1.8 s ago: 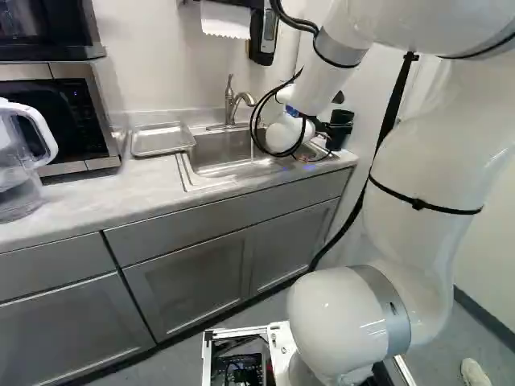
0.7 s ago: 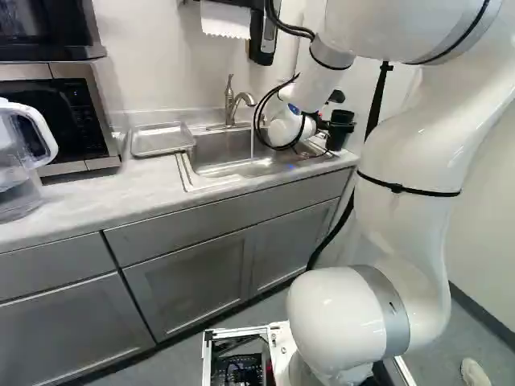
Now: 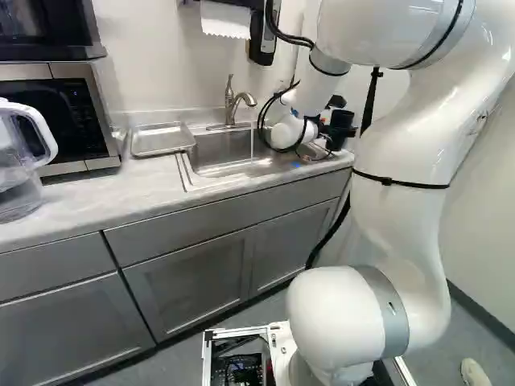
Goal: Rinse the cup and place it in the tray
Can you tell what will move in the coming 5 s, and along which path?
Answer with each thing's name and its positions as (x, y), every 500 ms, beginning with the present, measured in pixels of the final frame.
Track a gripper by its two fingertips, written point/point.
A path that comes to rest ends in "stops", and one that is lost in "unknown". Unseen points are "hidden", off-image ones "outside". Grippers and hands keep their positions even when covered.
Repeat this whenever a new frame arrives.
dark cup: (340, 130) (340, 130) (339, 129) (339, 125) (336, 119) (330, 110) (322, 101) (314, 101) (309, 101) (304, 102) (299, 103)
robot gripper: (339, 124)/(356, 131) (338, 124)/(355, 131) (338, 124)/(353, 130) (337, 120)/(352, 126) (334, 113)/(349, 119) (327, 104)/(345, 110) (319, 95)/(337, 100) (308, 94)/(328, 98) (302, 95)/(322, 99) (296, 96)/(316, 99) (291, 98)/(310, 100)

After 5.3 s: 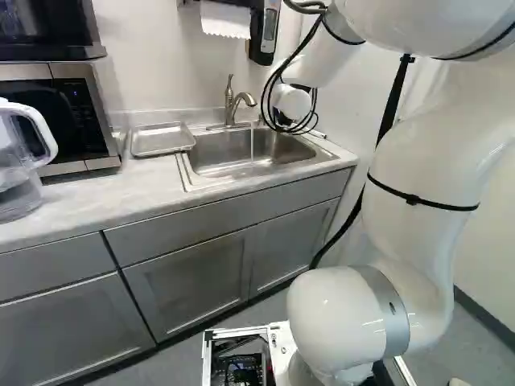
dark cup: (296, 104) (294, 104) (291, 105) (290, 107) (289, 108) (288, 110) (287, 111) (285, 113) (283, 115) (281, 121) (277, 126)
robot gripper: (287, 99)/(307, 101) (284, 100)/(304, 101) (281, 102)/(301, 102) (279, 104)/(299, 103) (278, 105)/(298, 104) (277, 106)/(296, 105) (275, 108)/(295, 107) (274, 110)/(293, 108) (272, 111)/(291, 110) (270, 117)/(289, 115) (266, 122)/(285, 121)

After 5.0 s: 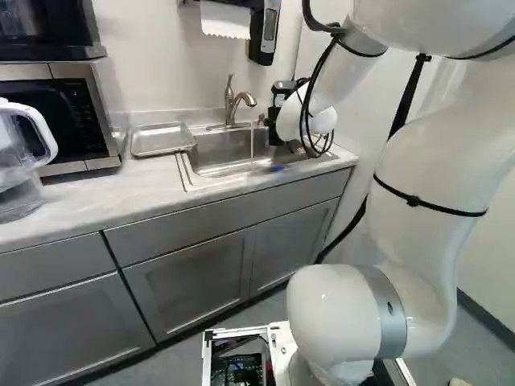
dark cup: (277, 126) (269, 129) (263, 125) (260, 125) (253, 125) stops
robot gripper: (266, 122)/(285, 121) (258, 124)/(278, 122) (252, 121)/(272, 120) (249, 121)/(269, 120) (243, 121)/(262, 120) stops

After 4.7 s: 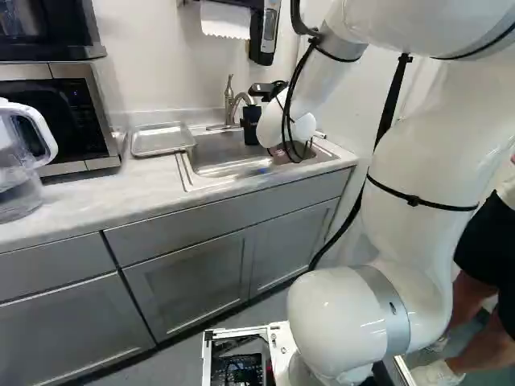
dark cup: (253, 125) (253, 125) (253, 125) (253, 125) (253, 125) (253, 125) (252, 126) (252, 126) (252, 127) (245, 131) (236, 133)
robot gripper: (242, 121)/(262, 120) (242, 121)/(262, 120) (242, 121)/(262, 120) (242, 121)/(262, 120) (242, 121)/(262, 120) (242, 121)/(262, 120) (242, 122)/(261, 120) (242, 123)/(261, 121) (241, 124)/(261, 121) (235, 128)/(254, 125) (225, 131)/(245, 128)

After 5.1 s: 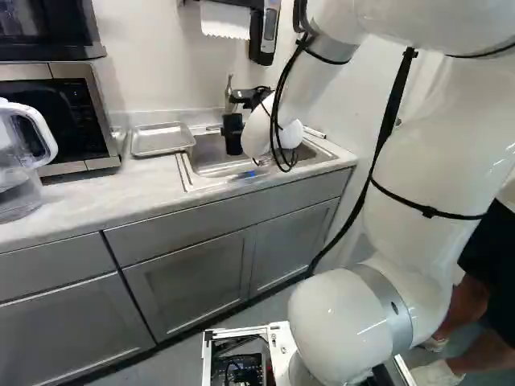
dark cup: (233, 133) (221, 125) (218, 118) (217, 115) (216, 114) (216, 114) (214, 114) (212, 114) (212, 113) (212, 110) (212, 108)
robot gripper: (222, 131)/(242, 128) (210, 123)/(230, 120) (206, 116)/(226, 112) (206, 111)/(226, 110) (206, 107)/(226, 112) (208, 103)/(224, 113) (209, 101)/(222, 114) (210, 99)/(218, 115) (213, 97)/(215, 116) (216, 96)/(213, 116) (218, 96)/(212, 115)

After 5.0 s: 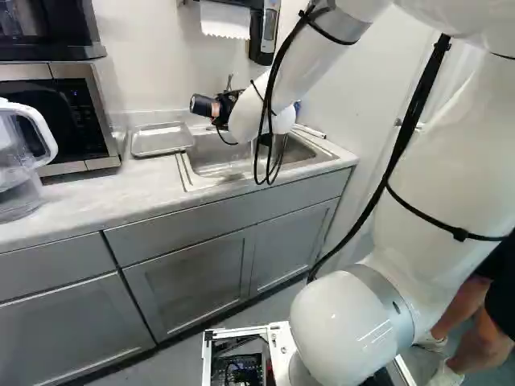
robot gripper: (218, 96)/(212, 115) (218, 96)/(212, 115) (217, 96)/(212, 116) (212, 97)/(212, 116) (209, 99)/(212, 117) (206, 100)/(212, 118) (205, 101)/(213, 118) (203, 103)/(217, 117) (203, 106)/(221, 115) (204, 107)/(224, 113) (206, 109)/(227, 111)

